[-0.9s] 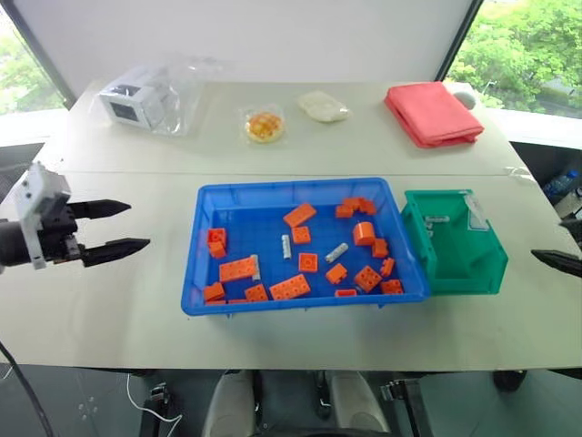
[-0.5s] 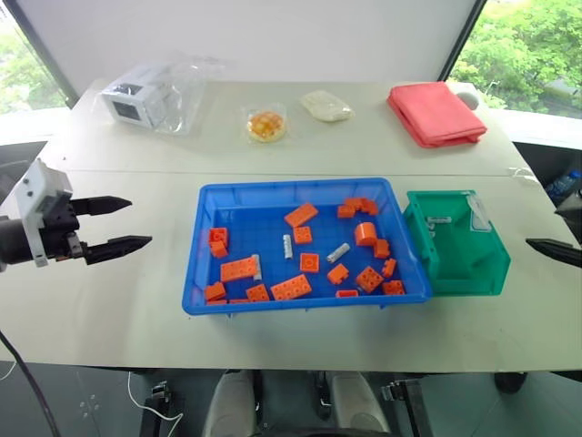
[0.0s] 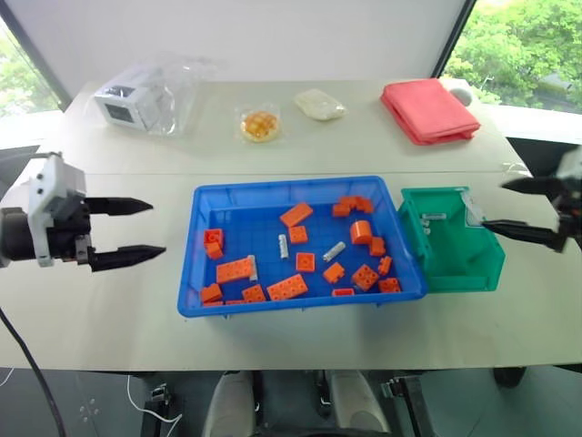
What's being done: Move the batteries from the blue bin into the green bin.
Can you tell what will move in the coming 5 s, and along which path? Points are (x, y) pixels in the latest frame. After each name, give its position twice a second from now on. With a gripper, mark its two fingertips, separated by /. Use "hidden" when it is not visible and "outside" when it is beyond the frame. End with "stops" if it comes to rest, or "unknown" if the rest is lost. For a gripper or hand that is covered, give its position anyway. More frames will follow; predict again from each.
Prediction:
grey battery: (254, 266) (254, 266) (254, 266) (254, 266) (254, 266) (254, 266) (242, 267) (237, 262) (306, 205) hidden hidden
long orange toy brick: (237, 269) (237, 269) (234, 269) (225, 251) (231, 225) (233, 219) stops
left gripper: (153, 207)/(166, 249) (171, 234)/(174, 283) (175, 232)/(178, 281) (179, 228)/(184, 275) (186, 219)/(191, 267) (192, 219)/(195, 266) (190, 213)/(194, 258) (189, 207)/(193, 253) (212, 206)/(219, 253) (232, 209)/(239, 254) (235, 209)/(242, 254)
right gripper: (500, 186)/(480, 223) (277, 201)/(281, 246) (246, 250)/(249, 272) (230, 243)/(229, 260) (235, 216)/(234, 243) (249, 231)/(255, 269) (247, 238)/(249, 275) (242, 250)/(245, 266) (314, 201)/(314, 211) (368, 195)/(358, 207) (320, 216)/(307, 234)

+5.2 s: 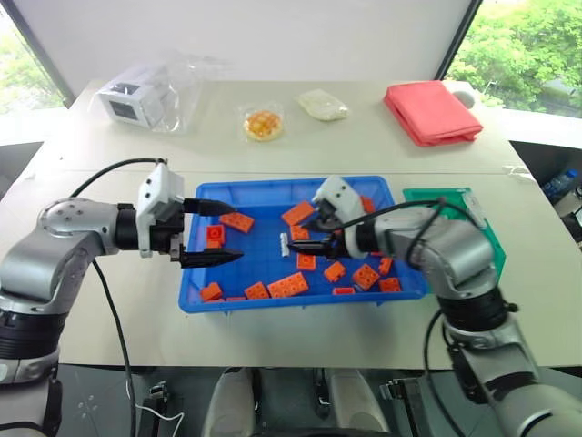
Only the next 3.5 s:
grey battery: hidden hidden (438, 249) (438, 249) (438, 252) (438, 268) stops
grey battery: (286, 246) (284, 246) (279, 244) (416, 192) (440, 240) hidden (450, 239) (450, 239)
grey battery: hidden hidden hidden (336, 252) (336, 252) (336, 252) (335, 236) (397, 227)
square orange toy brick: (301, 235) (296, 231) (292, 227) stops
left gripper: (236, 209)/(244, 254) (234, 207)/(242, 251) (233, 202)/(242, 248) (245, 202)/(253, 246) (252, 199)/(258, 242) (250, 203)/(257, 246) (241, 202)/(250, 246) (240, 196)/(249, 239)
right gripper: (301, 225)/(286, 245) (290, 231)/(277, 256) (277, 239)/(273, 247) (416, 181)/(407, 190) (422, 206)/(406, 223) (330, 229)/(334, 254) (337, 227)/(339, 242) (406, 211)/(397, 224)

